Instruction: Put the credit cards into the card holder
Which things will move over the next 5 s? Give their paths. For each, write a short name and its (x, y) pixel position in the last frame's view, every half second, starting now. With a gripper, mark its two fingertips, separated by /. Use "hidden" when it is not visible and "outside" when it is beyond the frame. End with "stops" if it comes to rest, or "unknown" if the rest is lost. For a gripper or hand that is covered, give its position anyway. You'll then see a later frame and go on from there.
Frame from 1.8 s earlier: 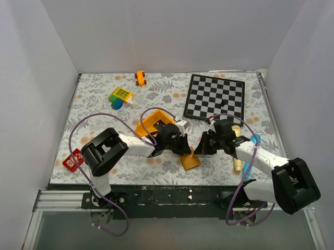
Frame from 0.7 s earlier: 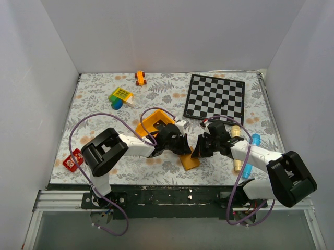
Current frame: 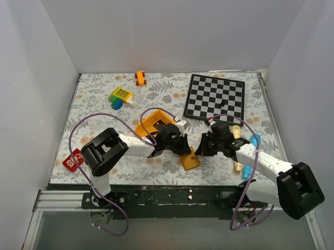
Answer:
robot's right gripper: (195, 153)/(195, 153) (195, 155)/(195, 155) (193, 156)/(194, 156) (192, 156)/(193, 156) (192, 155)/(193, 155) (192, 155)/(192, 155) (191, 155)/(191, 155) stops

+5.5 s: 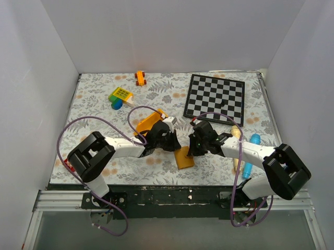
robot's left gripper: (180, 147)/(181, 147) (175, 154)/(175, 154) (176, 155)/(177, 156) (179, 156)/(180, 157) (181, 157)/(182, 157) stops
robot's right gripper: (189, 154)/(189, 154) (189, 154)/(189, 154) (189, 154)/(189, 154) (189, 154)/(189, 154) (189, 153)/(189, 153) (188, 154)/(188, 154) (188, 155)/(188, 155) (186, 154)/(187, 154) (186, 154)/(186, 154) (182, 153)/(182, 153) (182, 153)/(182, 153)

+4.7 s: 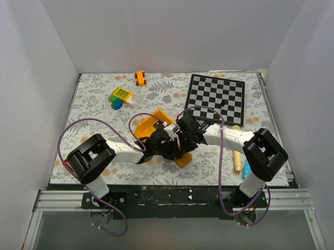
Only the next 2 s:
robot's left gripper: (182, 156)/(183, 156) (180, 156)/(181, 157) (175, 137)/(177, 137) (122, 126)/(139, 120) (113, 146)/(129, 137)
robot's right gripper: (181, 153)/(181, 153) (184, 149)/(185, 149) (195, 144)/(199, 143) (208, 144)/(221, 147) (211, 144)/(225, 149)

